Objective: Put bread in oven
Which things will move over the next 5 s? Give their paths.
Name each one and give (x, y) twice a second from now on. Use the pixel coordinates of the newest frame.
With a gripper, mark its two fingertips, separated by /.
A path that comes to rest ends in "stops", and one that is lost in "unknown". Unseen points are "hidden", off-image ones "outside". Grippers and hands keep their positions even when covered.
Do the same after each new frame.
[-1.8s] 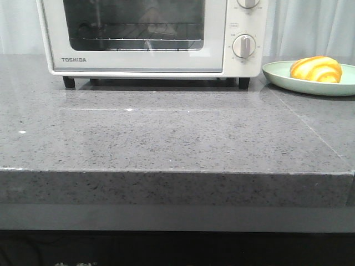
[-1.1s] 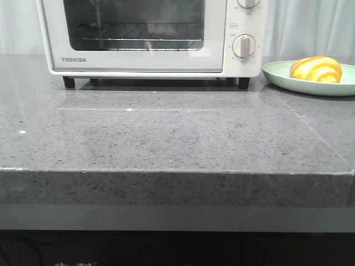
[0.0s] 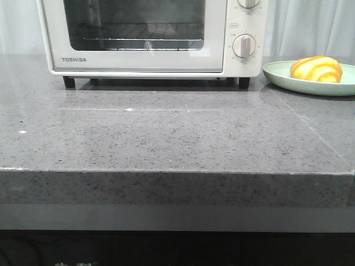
toaster oven door: (135, 33) (135, 33) (135, 33) (135, 33) (135, 33) (135, 33) (135, 33) (134, 34) (129, 41) (127, 60) (126, 84)

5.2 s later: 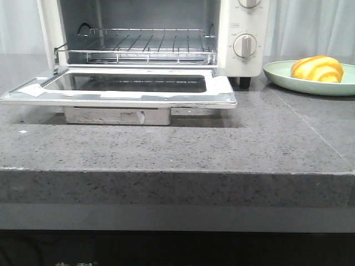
yellow croissant bread: (317, 70) (317, 70) (320, 59) (323, 45) (336, 23) (345, 3) (283, 5) (156, 11) (149, 16) (153, 26) (155, 27)
robot's right gripper: outside (326, 47)/outside (307, 77)/(342, 80) (311, 74)/(333, 75) (346, 26)/outside outside (273, 0)/(303, 11) (153, 11)/(182, 18) (145, 18)/(169, 19) (147, 32)/(169, 29) (147, 31)/(168, 27)

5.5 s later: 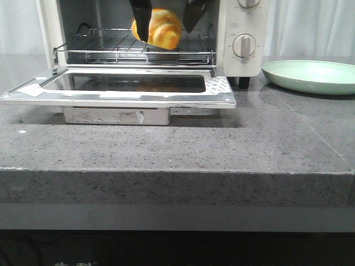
robot's right gripper: (143, 30)/(178, 24) outside outside outside outside stops

